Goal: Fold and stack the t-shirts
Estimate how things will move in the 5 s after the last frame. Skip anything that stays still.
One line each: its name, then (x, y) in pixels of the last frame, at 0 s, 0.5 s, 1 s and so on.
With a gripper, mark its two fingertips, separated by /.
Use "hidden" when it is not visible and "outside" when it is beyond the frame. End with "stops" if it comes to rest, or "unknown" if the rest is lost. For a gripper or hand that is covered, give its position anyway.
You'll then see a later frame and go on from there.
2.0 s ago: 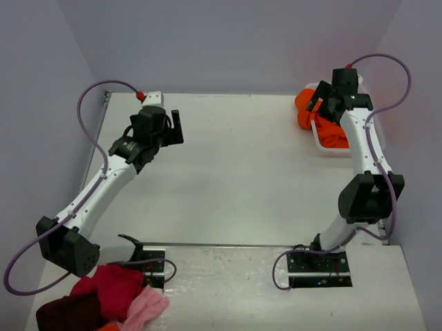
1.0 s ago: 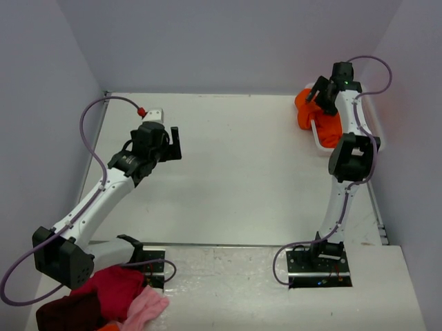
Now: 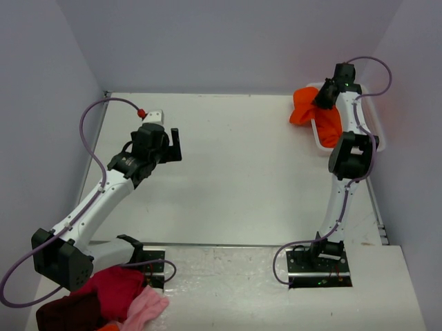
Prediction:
orange t-shirt: (320, 116) (325, 112) (320, 97) (294, 60) (261, 145) (240, 147) (219, 152) (222, 157) (234, 150) (233, 140) (233, 140)
robot's left gripper: (152, 151)/(177, 149) (153, 151)/(178, 150) (153, 155)/(178, 153) (154, 164)/(179, 161) (142, 148)/(168, 142) (99, 125)/(130, 112) (94, 132)/(126, 121) (104, 133)/(134, 124) (108, 134)/(138, 126) (143, 131)/(171, 130) (202, 148)/(225, 155)
robot's right gripper: (313, 104)/(316, 105) (319, 105)/(319, 105) (336, 63)/(336, 63) (313, 14)/(313, 14) (292, 79)/(292, 79) (247, 111)/(247, 111) (213, 123)/(213, 123) (247, 114)/(247, 114) (213, 103)/(233, 91) (253, 104)/(271, 99) (260, 116)/(280, 117)

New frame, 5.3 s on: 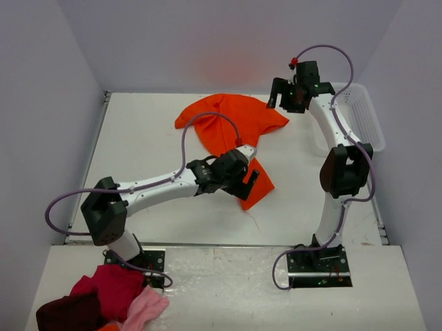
orange t-shirt: (233, 140) (233, 140) (233, 140) (233, 140) (233, 141) (232, 142) (226, 151) (223, 154) stops
robot's left gripper: (228, 180)/(249, 191) (229, 192)/(246, 201) (236, 195)/(248, 200) (240, 200)/(251, 206) (240, 202)/(248, 205) (230, 208)/(230, 208) (198, 204)/(198, 204) (193, 201)/(193, 201) (194, 199)/(194, 199) (196, 198)/(196, 198) (199, 193)/(199, 193)
robot's right gripper: (268, 107)/(287, 110) (281, 95)/(301, 98) (282, 92)/(302, 96) (282, 92)/(302, 96) (282, 94)/(301, 98) (281, 97)/(300, 100) (272, 122)/(287, 127) (280, 157)/(289, 160) (279, 159)/(288, 163) stops

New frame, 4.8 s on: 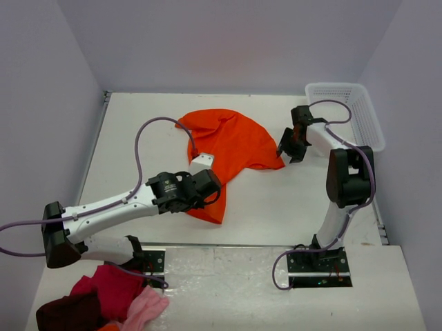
orange t-shirt: (223, 154) (222, 154) (218, 157) (214, 159) (212, 161) (210, 163) (208, 163) (208, 162) (209, 159) (238, 144) (248, 139)
robot's left gripper: (197, 196)/(197, 196) (198, 193)/(198, 193) (186, 193)/(186, 193) (171, 194)/(171, 194) (156, 189)/(156, 189) (154, 187)/(154, 187) (154, 187)/(154, 187) (156, 188)/(156, 188) (167, 173)/(167, 173) (151, 140)/(151, 140) (138, 116)/(138, 116)
robot's right gripper: (279, 157)/(290, 162) (274, 159)/(284, 164) (270, 163)/(280, 169) (265, 170)/(276, 175) (262, 177)/(273, 181) (256, 186)/(266, 191) (257, 186)/(263, 190) (260, 189)/(260, 189) (270, 134)/(270, 134) (321, 75)/(321, 75) (352, 63)/(352, 63)

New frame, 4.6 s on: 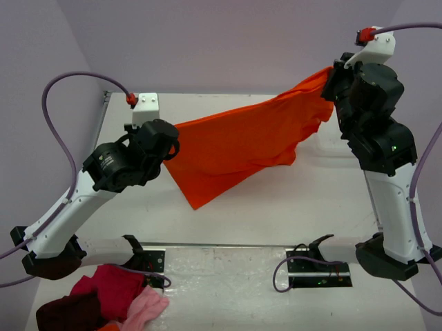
orange t-shirt: (247, 140) (248, 139) (250, 138) (247, 144) (244, 164) (239, 177) (234, 167) (233, 145) (228, 125) (247, 146) (214, 177)
robot's left gripper: (147, 135)/(147, 135) (137, 112)/(137, 112) (130, 103)/(130, 103) (116, 102)/(116, 102) (89, 109)/(89, 109) (173, 99)/(173, 99) (151, 122)/(151, 122) (159, 118)/(159, 118) (139, 84)/(139, 84) (97, 102)/(97, 102) (157, 107)/(157, 107)
robot's right gripper: (333, 69)/(333, 69) (354, 63)/(354, 63) (370, 66)/(370, 66) (369, 75)/(369, 75) (390, 106)/(390, 106) (290, 64)/(290, 64) (279, 93)/(279, 93) (278, 99)/(278, 99) (303, 65)/(303, 65) (381, 85)/(381, 85) (282, 95)/(282, 95)

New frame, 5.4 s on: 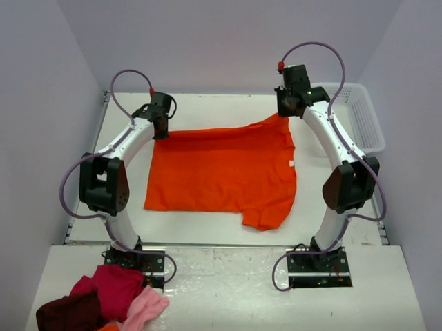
robot's left gripper: (156, 137)/(156, 137) (156, 138)/(156, 138) (158, 142)/(158, 142) (148, 148)/(170, 148) (146, 141)/(169, 140) (171, 140)/(171, 140) (167, 144)/(167, 144) (166, 156)/(166, 156) (152, 147)/(166, 146) (150, 151)/(168, 148) (148, 164)/(166, 162)
robot's right gripper: (283, 113)/(283, 113) (277, 121)/(277, 121) (276, 123)/(276, 123) (279, 136)/(279, 136) (272, 151)/(294, 149) (271, 127)/(271, 127) (266, 138)/(266, 138) (267, 140)/(267, 140) (269, 142)/(269, 142) (278, 163)/(292, 165) (281, 191)/(289, 196)

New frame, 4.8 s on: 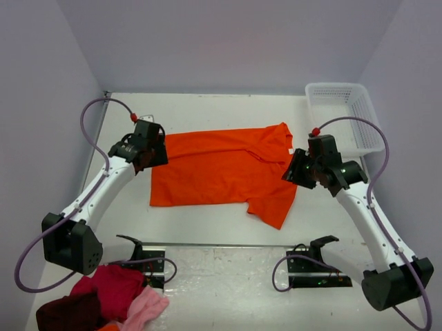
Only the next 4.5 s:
robot's left gripper: (145, 162)/(162, 160) (146, 166)/(165, 164) (150, 162)/(168, 160) (151, 158)/(170, 156) (152, 157)/(170, 155) (151, 155)/(170, 153) (152, 155)/(171, 153) (153, 156)/(171, 154) (154, 174)/(173, 172) (155, 175)/(174, 172)
robot's right gripper: (283, 178)/(293, 181) (278, 211)/(284, 216) (279, 216)/(285, 222) (279, 215)/(287, 223) (279, 219)/(285, 225) (274, 217)/(280, 224) (274, 219)/(278, 224) (277, 222)/(277, 222) (275, 219)/(275, 219) (264, 209)/(272, 214)

